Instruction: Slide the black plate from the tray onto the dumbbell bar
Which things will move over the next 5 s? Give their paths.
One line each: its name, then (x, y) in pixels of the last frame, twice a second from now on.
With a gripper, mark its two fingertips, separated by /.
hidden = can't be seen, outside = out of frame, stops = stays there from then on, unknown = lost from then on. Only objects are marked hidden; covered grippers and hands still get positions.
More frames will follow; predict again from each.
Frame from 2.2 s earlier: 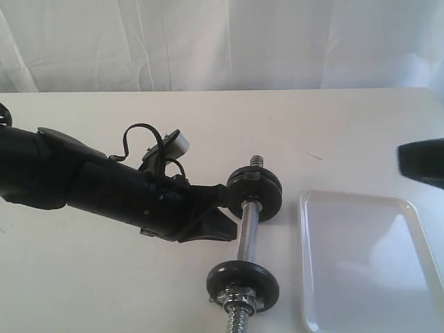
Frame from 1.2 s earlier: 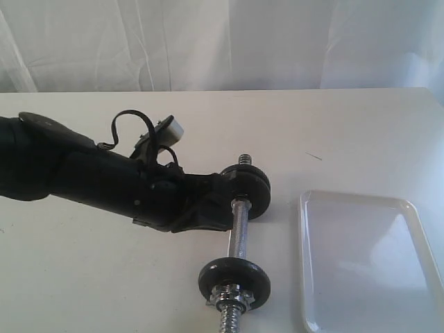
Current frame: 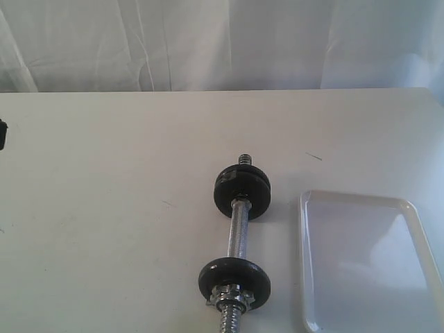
robot's left gripper: (2, 126)/(5, 128) outside outside outside outside outside outside stops

